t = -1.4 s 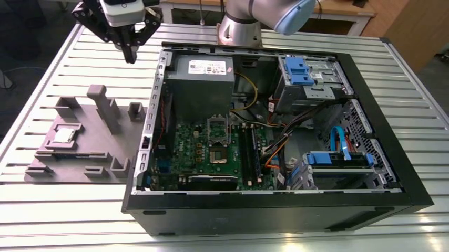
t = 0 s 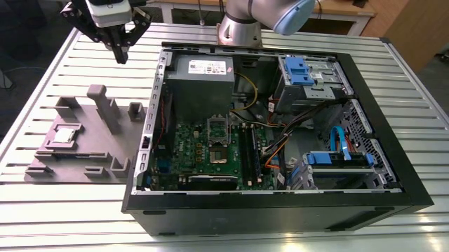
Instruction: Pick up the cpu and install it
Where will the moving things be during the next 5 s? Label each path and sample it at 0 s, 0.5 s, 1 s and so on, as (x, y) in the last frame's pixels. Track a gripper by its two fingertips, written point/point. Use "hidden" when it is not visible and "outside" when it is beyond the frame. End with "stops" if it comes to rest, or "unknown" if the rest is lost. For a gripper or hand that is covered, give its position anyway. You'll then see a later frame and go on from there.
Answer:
gripper: (124, 65)/(124, 65) (122, 65)/(122, 65) (120, 65)/(120, 65) (119, 65)/(119, 65) (117, 65)/(117, 65) (116, 65)/(116, 65) (114, 66)/(114, 66) (112, 66)/(112, 66) (111, 66)/(111, 66) stops

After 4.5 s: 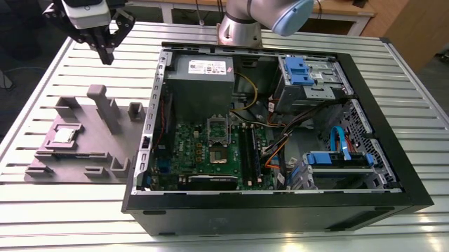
gripper: (110, 66)/(110, 66) (108, 66)/(108, 66) (106, 67)/(106, 67) (104, 67)/(104, 67) (102, 67)/(102, 67) (101, 67)/(101, 67) (99, 67)/(99, 67) (97, 67)/(97, 67) (94, 68)/(94, 68) (91, 68)/(91, 68) (88, 68)/(87, 68)

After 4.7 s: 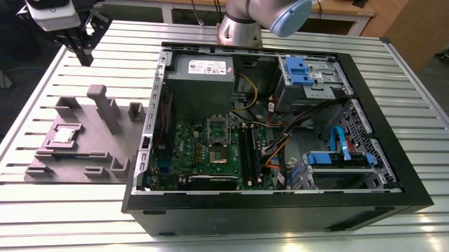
gripper: (89, 68)/(89, 68) (86, 68)/(86, 68) (83, 68)/(83, 68) (81, 68)/(81, 68) (78, 69)/(78, 69) (75, 69)/(75, 69) (72, 69)/(72, 69) (68, 69)/(68, 69) (64, 69)/(64, 69) (60, 69)/(60, 69) (57, 70)/(57, 70)

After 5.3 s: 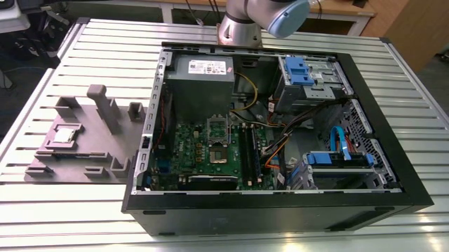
gripper: (56, 71)/(55, 71) (50, 73)/(50, 73) (42, 74)/(42, 74) (33, 75)/(33, 75) (27, 76)/(27, 76) (26, 76)/(26, 76) (26, 76)/(25, 76) (25, 76)/(25, 76) (29, 77)/(21, 76) (35, 76)/(13, 75) (40, 76)/(6, 73)

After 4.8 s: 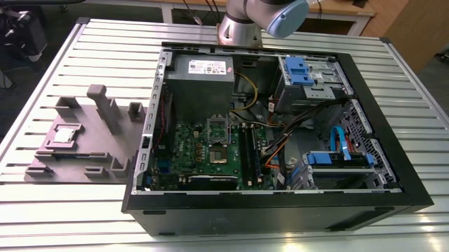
gripper: (37, 76)/(11, 74) (41, 76)/(4, 73) (40, 76)/(2, 74) (41, 79)/(3, 77) (43, 82)/(6, 81) (45, 85)/(9, 84) (47, 90)/(10, 89) (49, 93)/(12, 93) (51, 95)/(14, 96) (53, 98)/(17, 99) (53, 98)/(17, 99)

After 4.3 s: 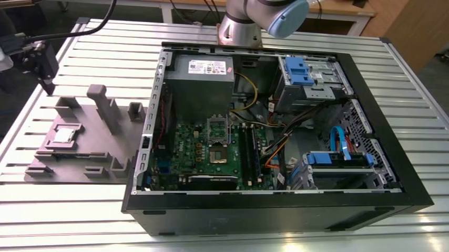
gripper: (52, 97)/(16, 98) (53, 98)/(17, 99) (53, 99)/(17, 100) (53, 99)/(18, 100) (54, 99)/(18, 100) (55, 101)/(19, 102) (56, 104)/(21, 104) (58, 108)/(24, 109) (60, 111)/(26, 112) (62, 114)/(29, 114) (64, 116)/(31, 117)

